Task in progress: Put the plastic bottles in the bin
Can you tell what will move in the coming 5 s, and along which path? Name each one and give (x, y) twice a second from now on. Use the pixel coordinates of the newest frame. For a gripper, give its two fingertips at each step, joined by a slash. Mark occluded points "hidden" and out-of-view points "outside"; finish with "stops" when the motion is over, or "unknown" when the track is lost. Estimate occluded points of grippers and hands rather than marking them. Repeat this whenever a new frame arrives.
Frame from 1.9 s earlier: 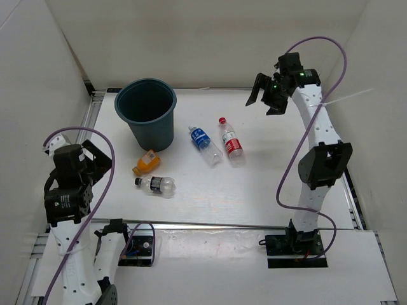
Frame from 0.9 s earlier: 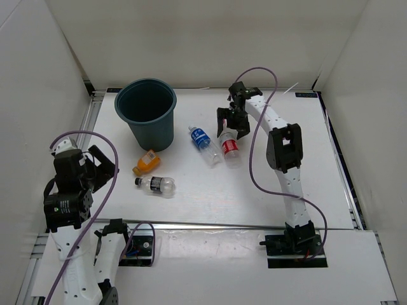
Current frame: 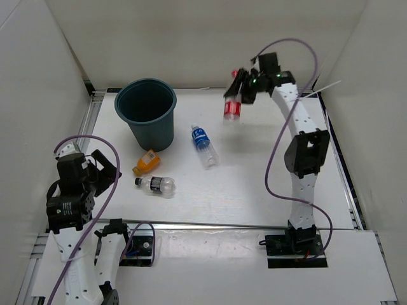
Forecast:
red-label clear bottle: (233, 99) (189, 71) (172, 76) (173, 69) (167, 79) (147, 111) (151, 110) stops
blue-label clear bottle: (204, 146) (204, 146) (204, 146) (204, 146) (204, 146) (204, 146) (204, 146) (204, 146) (203, 146) (208, 139) (202, 66)
robot's left gripper: (96, 185)/(116, 169) (97, 179)/(118, 165) (99, 178)/(120, 164) (99, 173)/(122, 162) (94, 166)/(118, 155) (89, 165)/(113, 152) (93, 177)/(114, 162) (103, 176)/(122, 161) (101, 184)/(120, 169) (101, 188)/(120, 171) (104, 183)/(123, 167)
robot's right gripper: (223, 97)/(233, 103) (179, 66)/(182, 73) (165, 68)/(168, 75) (167, 61)/(172, 68) (165, 63)/(172, 67) (147, 73)/(161, 74) (216, 48)/(238, 54) (207, 132)/(226, 131) (195, 149)/(213, 146) (202, 146)/(215, 145) (196, 80)/(209, 81)

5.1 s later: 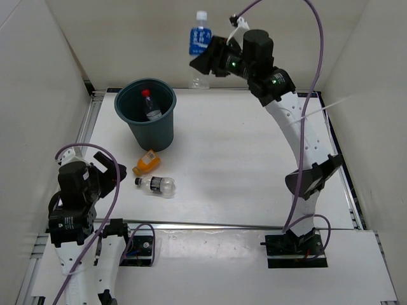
blue-label clear bottle: (200, 51) (155, 65) (154, 71) (142, 107) (140, 116) stops
black-label clear bottle: (156, 185) (156, 185) (156, 185) (156, 185) (156, 185) (156, 185) (156, 185) (155, 185) (154, 187) (148, 167) (136, 121)
robot's left gripper: (105, 182)/(123, 167) (106, 185)/(124, 170) (104, 186)/(123, 171) (105, 183)/(124, 168) (122, 190)/(122, 168) (139, 185)/(140, 164) (147, 199)/(151, 179) (147, 194)/(153, 175) (148, 191)/(153, 177) (144, 186)/(151, 172) (116, 112)/(125, 98)
robot's right gripper: (190, 64)/(202, 65) (147, 78)/(158, 79) (148, 75)/(159, 76) (152, 81)/(169, 81) (203, 80)/(224, 77) (220, 108)/(241, 106) (233, 108)/(254, 108) (240, 111)/(261, 111) (246, 114)/(267, 115) (241, 116)/(261, 117) (238, 120)/(257, 123)

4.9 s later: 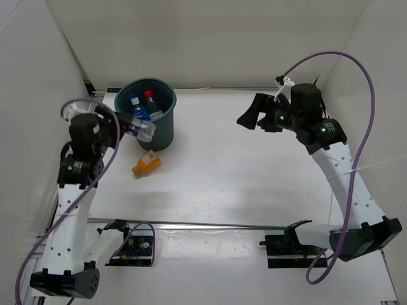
black-label clear bottle: (136, 127) (136, 90) (149, 113) (151, 119) (151, 119) (152, 118) stops
orange bottle: (147, 163) (147, 163) (147, 163) (147, 163) (147, 163) (148, 159) (147, 155) stops
robot's left gripper: (122, 129)/(130, 115) (115, 79)/(127, 67) (107, 107)/(120, 87) (134, 185)/(127, 165) (140, 173)/(131, 154) (145, 166)/(137, 148) (145, 162)/(140, 151) (140, 178)/(132, 163) (138, 162)/(129, 145) (142, 155)/(135, 137) (142, 159)/(140, 140)
robot's right gripper: (238, 120)/(257, 122) (238, 120)/(256, 123) (243, 128)/(262, 130) (241, 131)/(259, 133) (242, 133)/(261, 134) (246, 134)/(265, 135) (246, 134)/(265, 135) (245, 138)/(263, 140) (246, 142)/(265, 144) stops

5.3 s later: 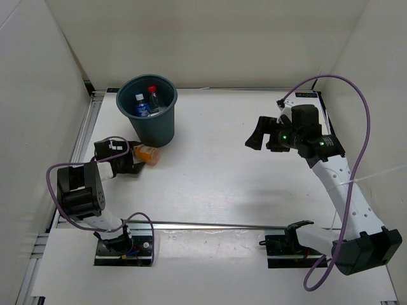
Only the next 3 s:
orange bottle: (146, 154) (146, 152) (148, 154) (150, 150) (141, 106) (144, 89) (147, 97)
robot's left gripper: (143, 162)/(142, 143) (147, 159)/(146, 143) (149, 161)/(150, 146) (156, 170)/(158, 157) (139, 114)/(143, 102) (132, 80)/(140, 63) (118, 107)/(131, 95)

